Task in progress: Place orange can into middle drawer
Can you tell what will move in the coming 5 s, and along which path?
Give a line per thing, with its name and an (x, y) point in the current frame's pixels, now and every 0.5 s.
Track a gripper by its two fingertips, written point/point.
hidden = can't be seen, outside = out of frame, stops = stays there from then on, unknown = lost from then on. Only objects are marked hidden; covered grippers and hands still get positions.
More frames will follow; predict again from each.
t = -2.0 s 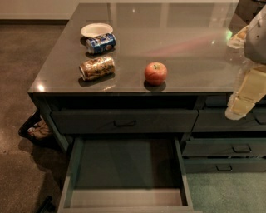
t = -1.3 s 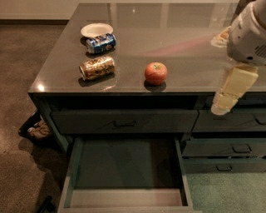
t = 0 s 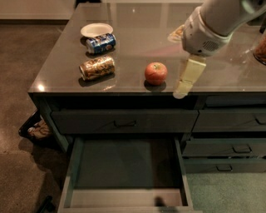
robot gripper: (169, 39)/(178, 96) (141, 33)/(155, 88) (131, 31)/(147, 85) (117, 34)/(135, 85) (99, 38)/(119, 85) (96, 37)/(117, 85) (87, 36)/(110, 86) (83, 37)/(107, 83) (81, 42)/(102, 80) (80, 49)/(97, 78) (79, 55)/(92, 75)

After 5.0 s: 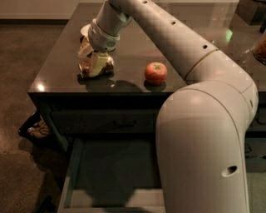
orange soda can: (96, 67) (97, 67) (97, 67) (97, 68) (98, 68) (98, 69) (98, 68) (98, 68) (98, 68) (99, 58) (107, 58)
robot gripper: (79, 55)/(92, 75) (78, 50)/(96, 78) (77, 44)/(100, 81) (76, 43)/(102, 84) (76, 53)/(102, 89) (79, 62)/(98, 87) (82, 67)/(93, 83) (82, 67)/(92, 82) (82, 67)/(92, 82) (79, 51)/(91, 74) (85, 48)/(97, 75)

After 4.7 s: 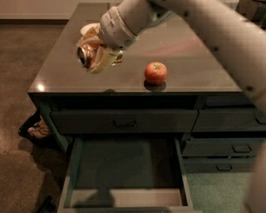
orange soda can: (100, 55) (111, 59) (121, 64) (129, 72) (130, 86) (128, 106) (126, 127) (123, 142) (117, 158) (111, 172) (108, 172)
robot gripper: (78, 45)/(90, 71) (89, 49)/(100, 77) (100, 53)/(110, 82) (108, 61)/(117, 92) (108, 74)/(115, 109) (108, 95)/(115, 127) (109, 116)/(115, 145) (109, 132)/(113, 159) (104, 148)/(107, 174) (100, 162)/(101, 187) (97, 163)/(99, 186)

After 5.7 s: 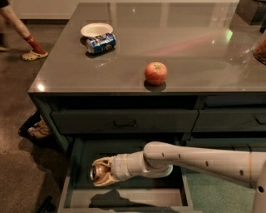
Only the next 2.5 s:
orange soda can: (104, 171) (110, 175) (116, 179) (117, 174) stops
robot gripper: (93, 163)/(95, 184) (101, 166)/(101, 187) (108, 170)/(107, 191) (109, 166)/(108, 185) stops

